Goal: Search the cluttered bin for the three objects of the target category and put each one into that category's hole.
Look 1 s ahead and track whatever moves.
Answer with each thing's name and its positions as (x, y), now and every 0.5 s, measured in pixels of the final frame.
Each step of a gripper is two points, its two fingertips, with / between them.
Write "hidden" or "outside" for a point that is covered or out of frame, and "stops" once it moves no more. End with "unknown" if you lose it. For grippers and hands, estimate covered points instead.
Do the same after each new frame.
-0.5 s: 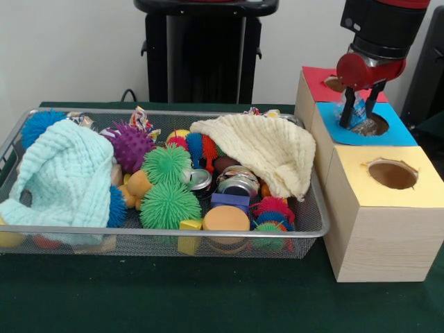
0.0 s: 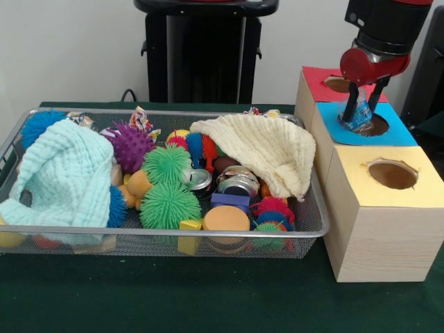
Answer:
gripper: (365, 116)/(350, 122) (388, 112)/(371, 119) (395, 107)/(377, 114)

